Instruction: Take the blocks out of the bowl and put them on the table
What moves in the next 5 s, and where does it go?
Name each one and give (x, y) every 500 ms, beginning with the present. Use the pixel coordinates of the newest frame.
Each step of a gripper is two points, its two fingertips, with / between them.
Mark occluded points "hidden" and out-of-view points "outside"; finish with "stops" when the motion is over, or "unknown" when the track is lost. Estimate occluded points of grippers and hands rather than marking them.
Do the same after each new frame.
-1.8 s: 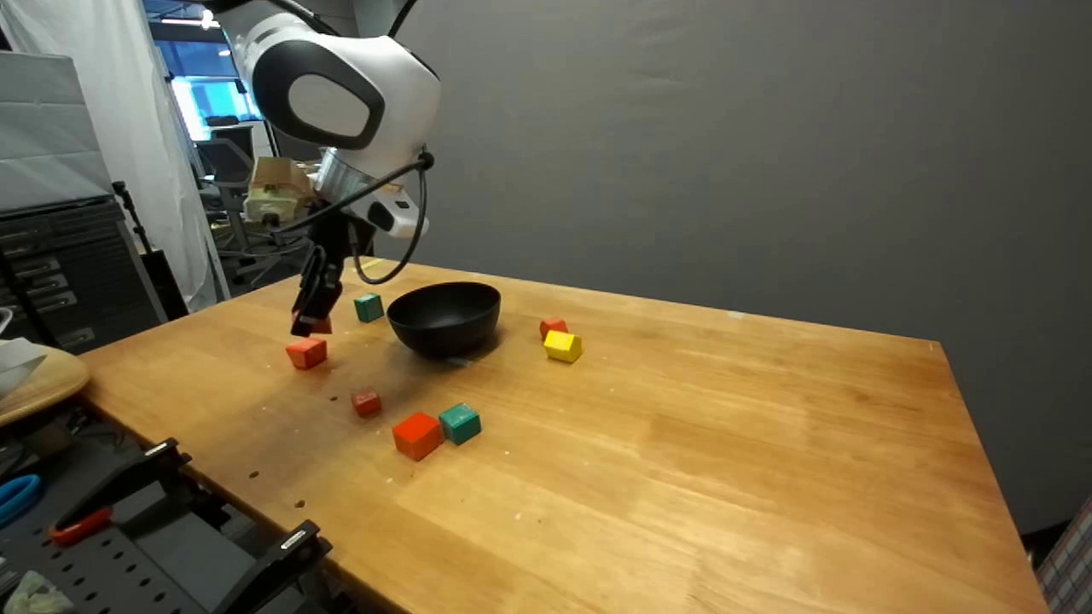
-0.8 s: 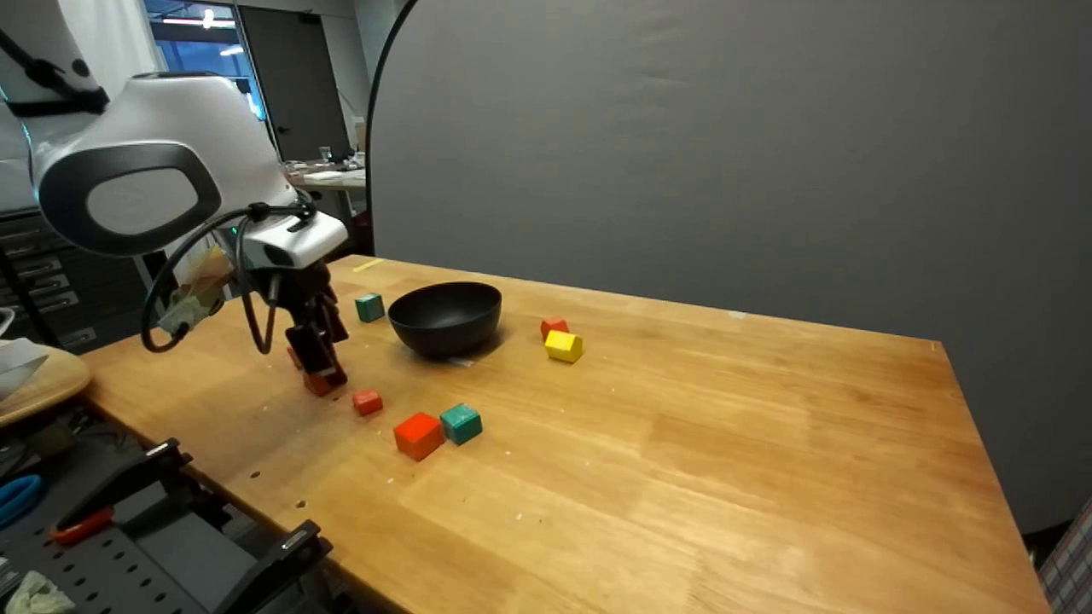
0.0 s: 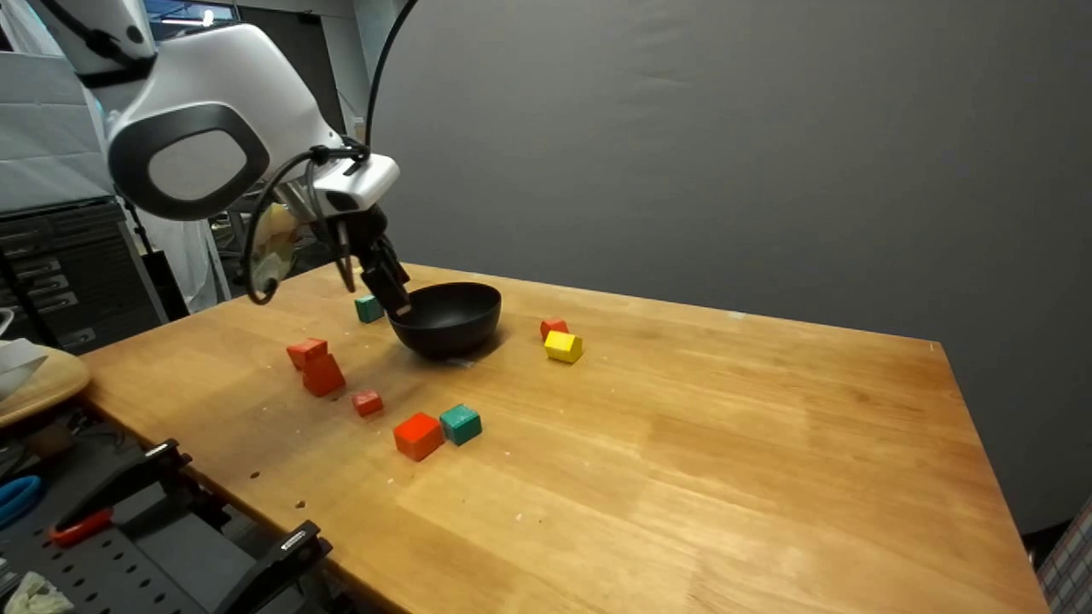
gripper: (413, 320)/(401, 285) (475, 275)/(459, 245) (513, 306)/(501, 289) (517, 298)/(502, 283) (509, 277)/(492, 265) (466, 294)/(453, 283) (478, 327)/(456, 310) (488, 337)/(461, 319) (483, 334)/(458, 320) (485, 338)/(458, 326) (494, 331)/(462, 321)

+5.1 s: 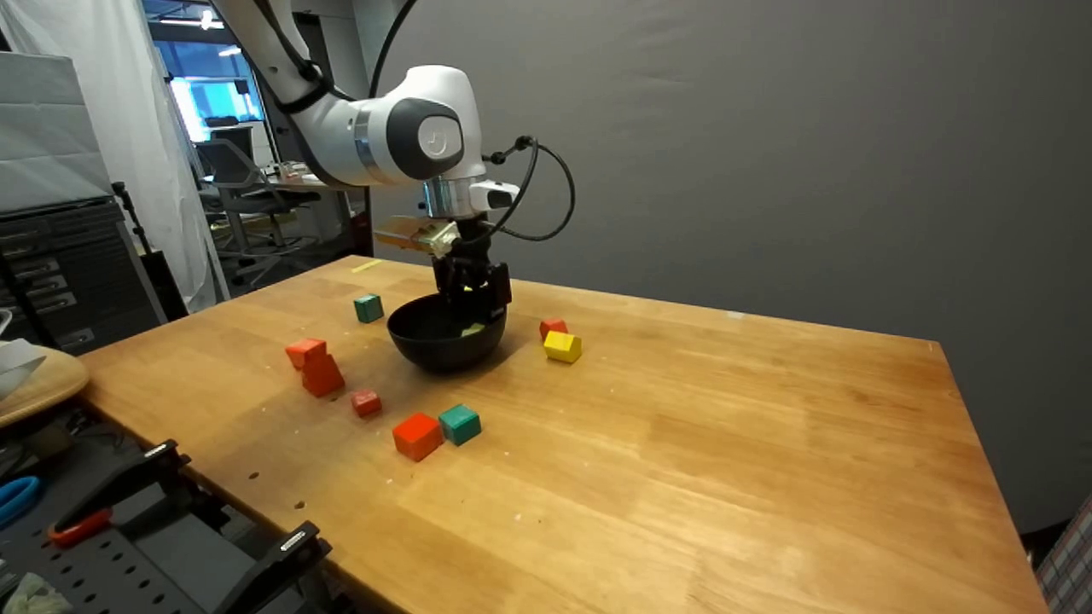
yellow-green cube: hidden hidden (454, 338) (459, 305) (467, 250) (488, 265) (520, 291) (529, 297) stops
gripper: (496, 330)/(463, 320) (485, 340)/(457, 331) (471, 350)/(448, 342) (464, 338)/(450, 334) (473, 252)/(458, 252) (488, 274)/(474, 270) (518, 292)/(500, 286) (524, 265)/(488, 256) (488, 279)/(456, 267) (475, 327)/(454, 312) (480, 343)/(463, 327)

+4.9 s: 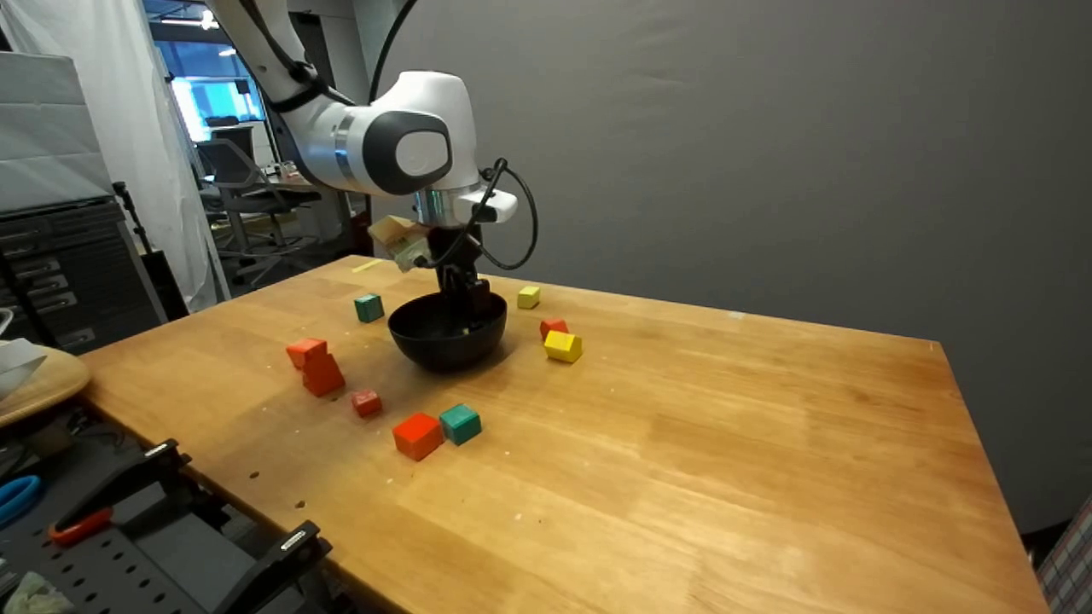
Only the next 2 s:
thin yellow block: (471, 333) (469, 330) (462, 296) (420, 255) hidden
gripper: (478, 339)/(460, 323) (478, 346)/(471, 338) (472, 313)/(465, 308) (429, 261)/(421, 258) (432, 295)/(421, 292)

